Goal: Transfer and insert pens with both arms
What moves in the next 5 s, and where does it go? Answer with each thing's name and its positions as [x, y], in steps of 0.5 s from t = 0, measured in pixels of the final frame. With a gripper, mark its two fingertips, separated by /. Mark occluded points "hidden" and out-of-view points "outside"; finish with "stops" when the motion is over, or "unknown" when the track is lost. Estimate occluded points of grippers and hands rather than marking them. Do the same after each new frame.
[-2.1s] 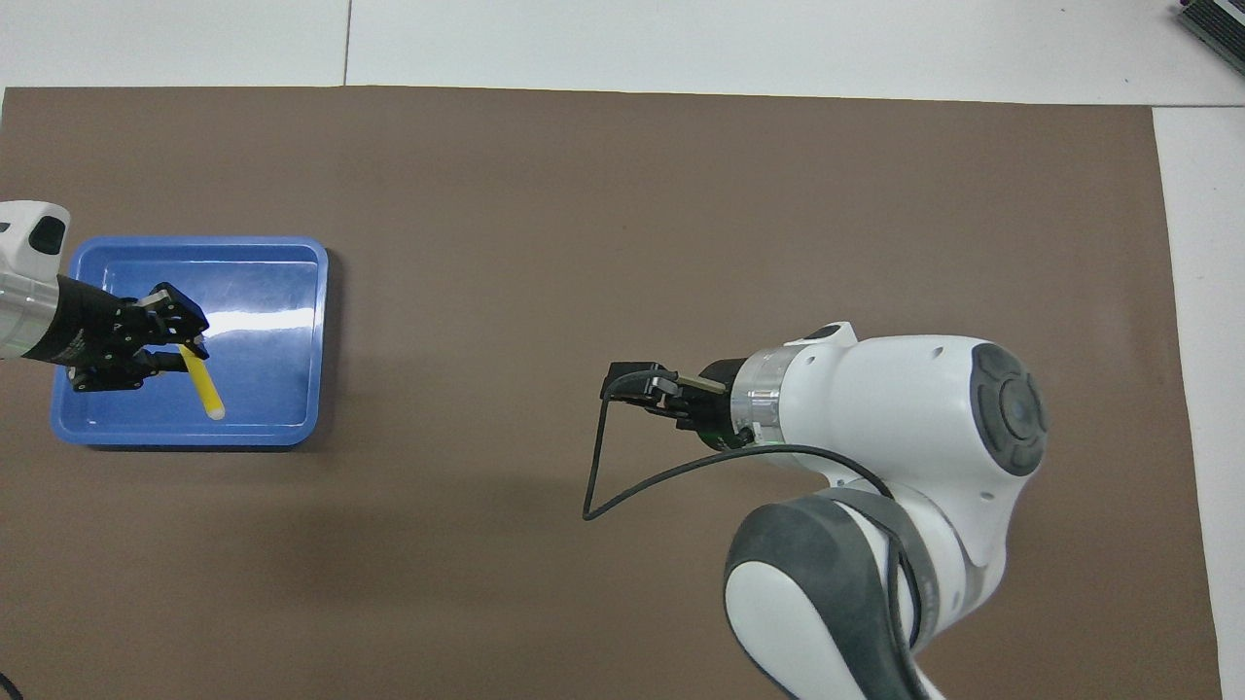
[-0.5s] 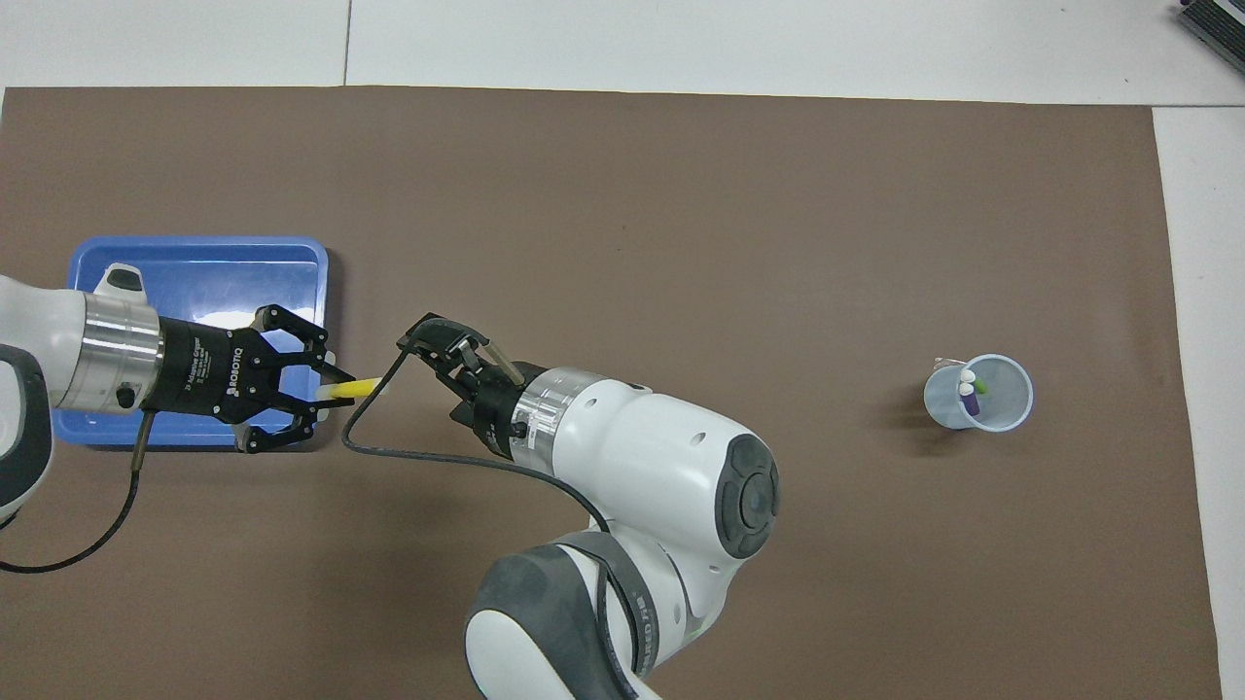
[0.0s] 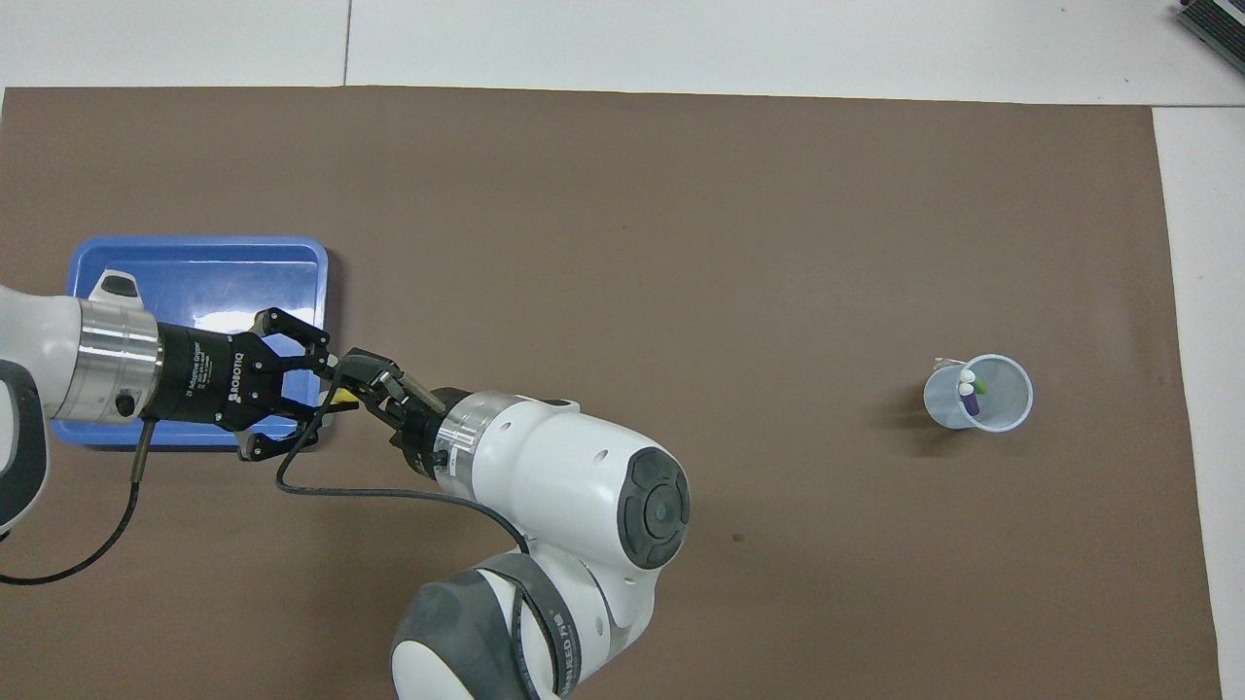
yellow pen: [360, 399] [358, 397] [357, 394] [356, 393] [356, 392] [358, 391] [358, 391] [381, 393] [524, 407] [628, 418] hidden
robot's left gripper: [355, 382]/[353, 404] [353, 383]/[352, 401] [350, 383]/[349, 400] [350, 383]/[349, 400] [352, 382]/[350, 399] [354, 380]/[353, 397] [355, 381]/[355, 398] [358, 380]/[357, 397] [366, 357]/[359, 430] [365, 363]/[341, 452] [349, 412]/[290, 473]
robot's right gripper: [395, 434]/[337, 375] [398, 433]/[342, 382] [413, 421]/[360, 378] [410, 426]/[355, 383] [406, 411]/[363, 375] [409, 401]/[372, 370] [394, 392]/[379, 380] [397, 391]/[383, 378] [514, 386]/[499, 378] [724, 396]/[706, 397] [941, 351]/[929, 363]

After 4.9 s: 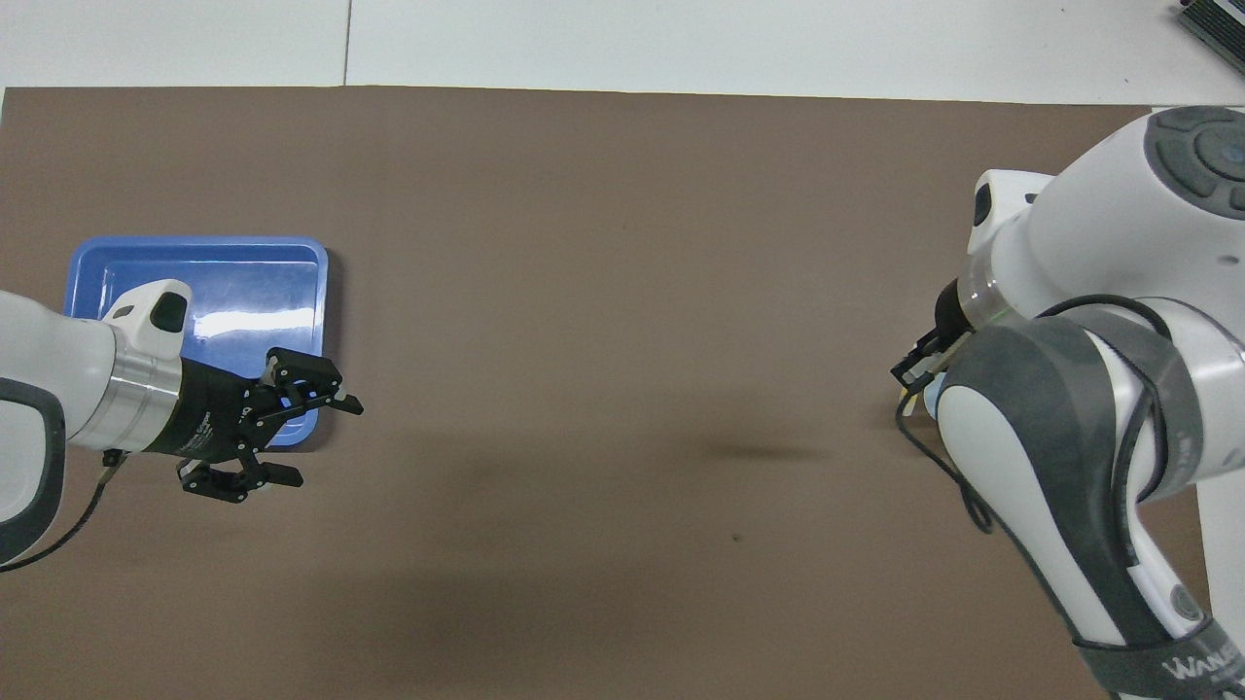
yellow pen: hidden hidden [991, 347] [988, 364] hidden [977, 383] stops
robot's left gripper: [354, 405]/[300, 473] [315, 435]/[240, 466] [250, 422]/[164, 430] [178, 394]/[79, 398] [145, 390]/[39, 391] [148, 379]/[41, 378] [152, 350]/[46, 349] [108, 306]/outside [122, 308]/[8, 305] [113, 311]/outside [107, 311]/outside
robot's right gripper: [920, 358]/[907, 369] [977, 324]/[971, 340] [1002, 337]/[998, 352] [990, 358]/[985, 373] [977, 349]/[965, 384] [1013, 334]/[984, 407] [1077, 381]/[1016, 445] [1077, 391]/[996, 431] [1063, 372]/[977, 403] [1072, 362]/[986, 391] [1064, 364]/[976, 391]

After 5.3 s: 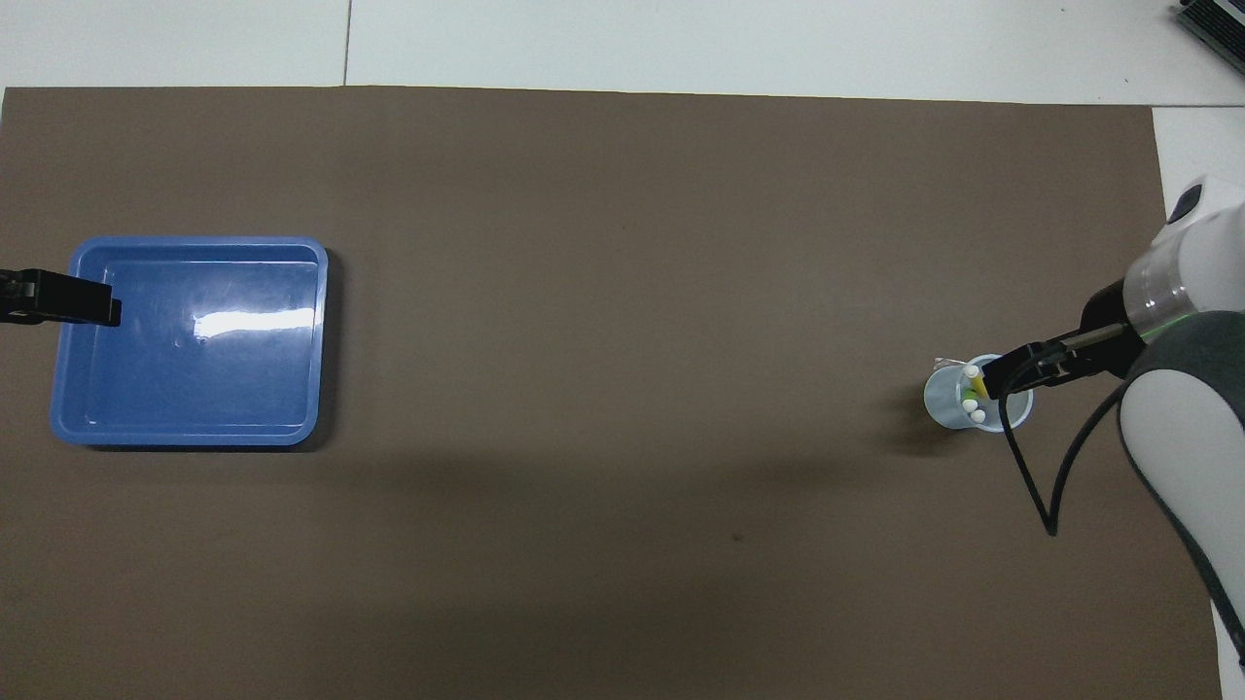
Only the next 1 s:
robot's right gripper: [1083, 365]/[993, 387] [1099, 364]/[1008, 383] [1153, 354]/[1058, 367]

